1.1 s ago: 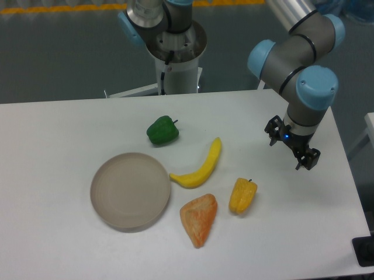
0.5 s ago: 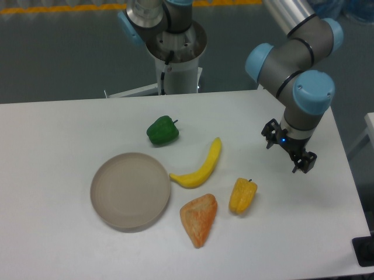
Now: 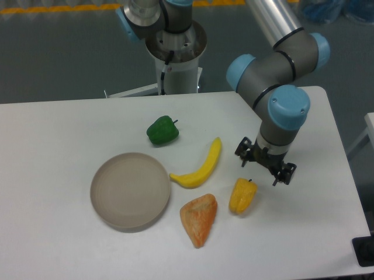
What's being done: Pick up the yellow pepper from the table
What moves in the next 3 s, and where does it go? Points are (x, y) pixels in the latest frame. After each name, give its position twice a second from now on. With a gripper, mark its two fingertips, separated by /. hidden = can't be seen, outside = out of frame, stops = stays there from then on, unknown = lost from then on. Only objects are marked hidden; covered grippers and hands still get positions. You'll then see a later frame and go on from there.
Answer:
yellow pepper: (243, 196) (243, 196) (243, 196) (244, 195) (246, 191) (264, 170) (276, 155)
gripper: (276, 181)/(248, 163) (256, 191)/(226, 178) (255, 199)/(226, 186) (252, 200)/(225, 187) (246, 193)/(241, 191) (270, 175)/(264, 172) (282, 155)/(277, 151)

